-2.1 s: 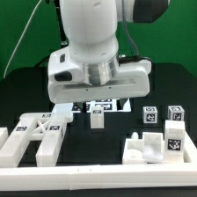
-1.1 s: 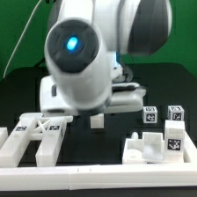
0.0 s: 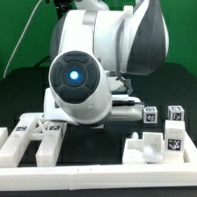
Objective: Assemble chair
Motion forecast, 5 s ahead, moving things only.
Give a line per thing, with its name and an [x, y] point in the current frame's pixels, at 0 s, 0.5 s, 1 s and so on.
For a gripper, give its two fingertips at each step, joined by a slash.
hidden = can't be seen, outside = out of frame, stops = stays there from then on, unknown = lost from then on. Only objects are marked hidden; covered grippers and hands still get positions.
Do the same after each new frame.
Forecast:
white chair leg: [97, 116] [99, 111] [97, 99] [117, 81] [123, 90] [126, 106] [129, 120] [134, 127] [131, 131] [132, 136] [132, 136]
white chair seat: [153, 151] [153, 151] [153, 151] [153, 151] [153, 151] [153, 151] [153, 151] [153, 151] [151, 151] [151, 150] [150, 149]
gripper: [91, 119]/[103, 119] [94, 108]/[107, 107] [90, 102]/[104, 101] [113, 78]/[129, 76] [103, 87]/[119, 85] [121, 100]/[139, 99] [121, 110]/[138, 109] [127, 117]/[145, 117] [121, 122]/[139, 122] [123, 127]/[141, 126] [122, 128]/[144, 128]

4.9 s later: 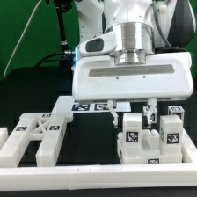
white chair leg: [132, 136] [131, 136] [131, 136] [134, 137] [136, 138] [137, 138] [137, 138] [138, 139] [139, 140] [137, 140] [136, 140]
gripper: [124, 127]/[141, 127] [113, 129]/[152, 128] [110, 119]/[149, 117] [115, 126]/[154, 123] [123, 131]/[155, 129] [131, 130]/[147, 132] [136, 131]/[144, 137] [131, 130]/[148, 139] [123, 131]/[161, 131] [115, 137]/[154, 131] [126, 135]/[144, 133]

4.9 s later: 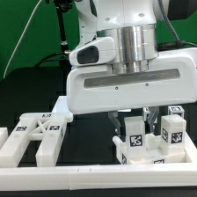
white chair leg: [135, 140] [136, 139] [145, 140] [149, 141] [149, 141] [149, 141] [148, 140] [144, 140] [138, 141] stops
white chair seat: [149, 149] [147, 149] [146, 148] [145, 148] [145, 148] [145, 148] [145, 149] [145, 148] [141, 148] stops
gripper: [126, 135]/[144, 133] [128, 134]/[144, 135] [139, 130]/[148, 135] [137, 130]/[172, 134] [135, 131]/[175, 128] [140, 131]/[164, 129] [143, 130]/[159, 132] [141, 127]/[149, 132] [133, 127]/[147, 135] [120, 132]/[157, 134] [122, 135]/[155, 132]

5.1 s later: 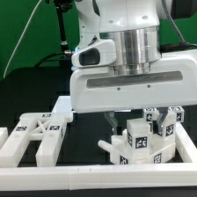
white chair leg: [138, 141] [135, 141] [134, 142] [137, 144] [138, 144] [139, 144] [138, 144] [138, 143] [138, 143] [139, 144] [139, 145]
white chair seat: [141, 148] [141, 148] [154, 151] [156, 152] stops
gripper: [121, 135]/[154, 133] [126, 133]/[143, 134] [124, 131]/[133, 136] [132, 131]/[147, 140] [126, 133]/[162, 138] [113, 137]/[153, 137] [116, 139]/[149, 138] [125, 138]/[142, 139] [134, 133]/[141, 139] [139, 133]/[142, 139] [132, 132]/[163, 139]

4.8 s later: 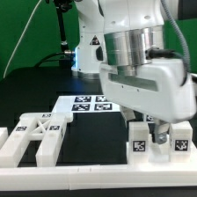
gripper: [135, 132]/[157, 140] [128, 134]/[163, 138] [126, 138]/[158, 139] [134, 137]/[149, 140] [141, 135]/[146, 141] [141, 135]/[140, 142] [141, 131]/[140, 146] [141, 108]/[143, 120] [141, 108]/[144, 120] [134, 104]/[159, 108] [129, 107]/[163, 108]

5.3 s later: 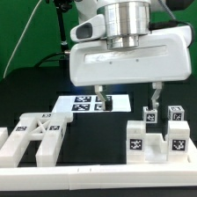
white chair leg: [136, 144] [136, 144] [136, 144] [136, 144] [135, 144] [123, 132] [108, 118] [93, 104] [95, 104] [98, 119] [97, 131]
white chair seat: [156, 151] [156, 151] [156, 151] [156, 151] [155, 151] [143, 138] [128, 122] [113, 107] [113, 101] [115, 107] [112, 115]
gripper: [112, 111]/[149, 109] [100, 128]/[137, 127] [109, 148]/[145, 147] [108, 156]/[143, 156] [121, 156]/[130, 156] [125, 156]/[126, 156] [107, 149]/[109, 149] [84, 113]/[86, 113] [88, 103]/[89, 103] [87, 105]/[89, 104] [85, 113]/[87, 113]

